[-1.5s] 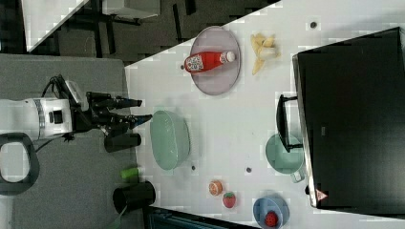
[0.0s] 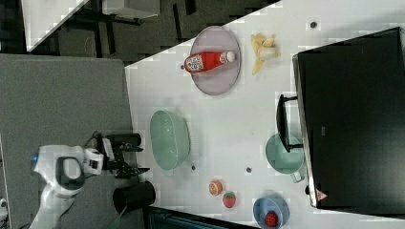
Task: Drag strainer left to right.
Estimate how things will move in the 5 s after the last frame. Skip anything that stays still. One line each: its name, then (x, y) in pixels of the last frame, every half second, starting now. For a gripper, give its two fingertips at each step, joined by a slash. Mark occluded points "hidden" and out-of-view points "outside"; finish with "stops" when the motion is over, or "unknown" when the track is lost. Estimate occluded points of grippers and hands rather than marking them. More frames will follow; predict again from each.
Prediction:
green oval strainer: (170, 140) (172, 141) (174, 142) (178, 143) (183, 142) (196, 139) (210, 135) (225, 133) (237, 133) (240, 134) (243, 135)
black robot gripper: (143, 149)/(149, 169) (157, 144)/(163, 165) (171, 138)/(177, 161) (182, 134)/(186, 159) (188, 134)/(192, 159) (202, 128)/(205, 155) (219, 121)/(220, 151) (236, 117)/(237, 148) (242, 116)/(245, 147) (225, 119)/(231, 148) (208, 122)/(216, 149)

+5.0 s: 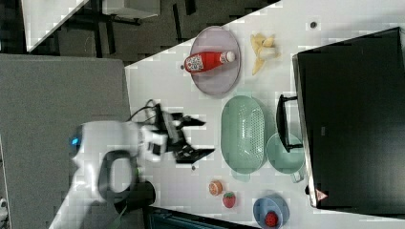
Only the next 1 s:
black robot gripper: (206, 123)/(215, 149) (181, 140)/(192, 168) (157, 157)/(168, 187)

